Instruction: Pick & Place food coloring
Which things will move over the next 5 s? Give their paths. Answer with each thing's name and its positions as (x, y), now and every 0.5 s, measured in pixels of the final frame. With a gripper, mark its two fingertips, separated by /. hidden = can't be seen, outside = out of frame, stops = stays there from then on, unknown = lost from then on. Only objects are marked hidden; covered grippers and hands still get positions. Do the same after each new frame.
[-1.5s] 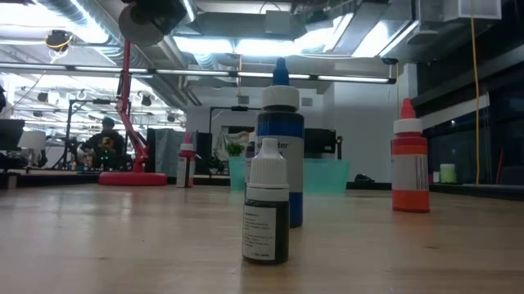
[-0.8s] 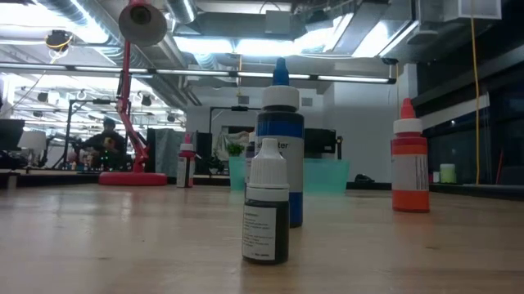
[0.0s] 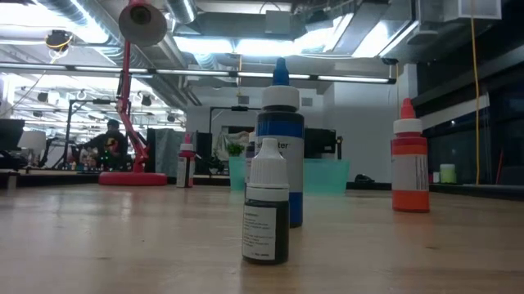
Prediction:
small dark bottle with white cap: (266, 203) (266, 203) (266, 203) (266, 203) (266, 203) (265, 204) (243, 189) hidden (269, 2) (273, 32) (277, 63)
robot's left gripper: outside (267, 47)/outside (288, 118)/(261, 90) (285, 176)/(257, 177) (286, 183)/(265, 182) (279, 184)/(264, 182) (262, 158)/(254, 151) outside outside (275, 20)/(273, 18) (281, 58)/(279, 57)
robot's right gripper: outside outside outside outside outside outside outside outside outside outside (329, 5)/(330, 13)

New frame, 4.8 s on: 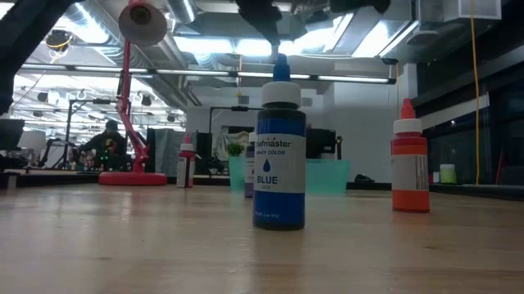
robot's left gripper: (276, 45)/(274, 43) (285, 91)/(283, 90) (291, 129)/(290, 129) (288, 158)/(288, 158) (288, 167)/(288, 167) (288, 171)/(289, 171) (281, 172)/(282, 173) (273, 122)/(273, 121) (221, 98)/(223, 95) (219, 103)/(222, 98) (192, 128)/(194, 126)
robot's right gripper: outside/(334, 3) (327, 10)/(327, 16) outside/(332, 3) (351, 1)/(346, 9) (353, 7)/(348, 15) (355, 7)/(349, 15) (355, 8)/(349, 15) (354, 9)/(349, 16) (351, 16)/(347, 22) (354, 22)/(350, 29) (355, 27)/(350, 33)

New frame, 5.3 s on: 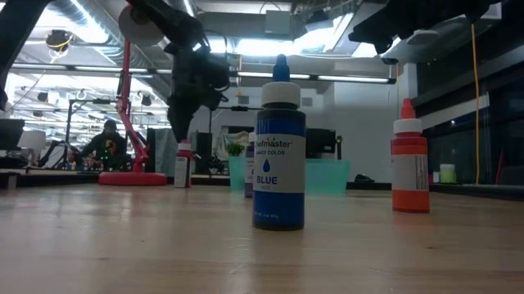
pink food coloring bottle: (183, 163) (183, 163) (183, 163) (182, 163) (214, 101) (241, 93) (264, 102) hidden hidden hidden hidden
robot's left gripper: (179, 142)/(182, 139) (186, 146)/(190, 144) (180, 161)/(182, 160) (184, 161)/(186, 160) (207, 104)/(209, 101) (253, 74)/(257, 70) (287, 104)/(290, 101) (288, 137)/(291, 135) (284, 156)/(288, 154) (283, 155)/(286, 154) (283, 162)/(286, 161)

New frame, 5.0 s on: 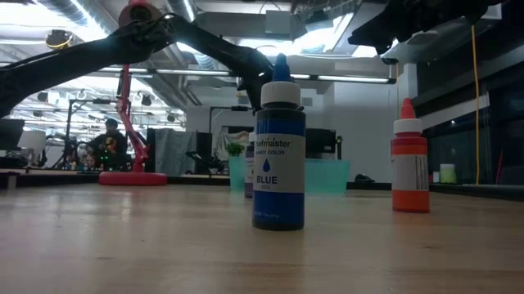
robot's left gripper: (283, 162)/(286, 161) (288, 162)/(290, 161) (300, 137)/(303, 137) (286, 146)/(288, 146) (290, 156)/(291, 155) (284, 159)/(286, 159) (282, 160)/(284, 160) (285, 159)/(287, 159) (289, 157)/(291, 158) (289, 148)/(292, 150) (284, 91)/(289, 90)

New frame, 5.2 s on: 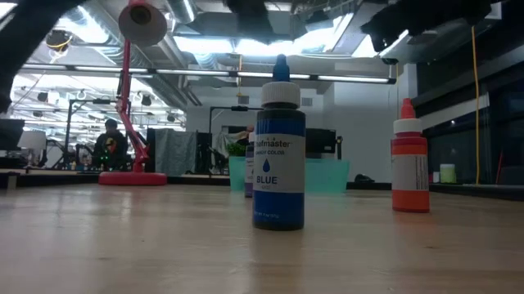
orange food coloring bottle: (409, 161) (409, 161) (409, 161) (409, 161) (409, 161) (396, 125) (379, 80) (352, 97) (322, 130) (313, 167) (312, 167)
robot's left gripper: (274, 52)/(279, 48) outside outside outside outside outside outside outside outside outside outside
robot's right gripper: (369, 17)/(361, 25) (422, 15)/(406, 26) (426, 58)/(412, 72) (441, 109)/(413, 134) (409, 131)/(391, 149) (409, 134)/(398, 147) (399, 76)/(389, 88) (328, 51)/(328, 57) (315, 117)/(317, 119) (310, 154)/(312, 155) (308, 157)/(311, 158)

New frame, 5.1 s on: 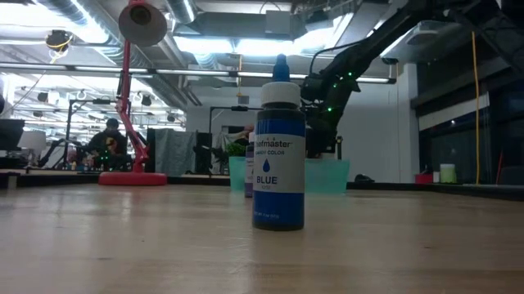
purple food coloring bottle: (256, 163) (256, 163) (256, 163) (256, 163) (256, 163) (256, 163) (256, 163) (256, 163) hidden (302, 32) (309, 63)
robot's right gripper: (308, 157)/(311, 158) (309, 140)/(313, 141) (317, 74)/(315, 78) (319, 3)/(304, 15) (287, 40)/(274, 54) (272, 110)/(258, 119) (258, 133)/(247, 141) (256, 135)/(249, 140) (262, 114)/(257, 118) (293, 7)/(289, 15) (311, 35)/(309, 40)

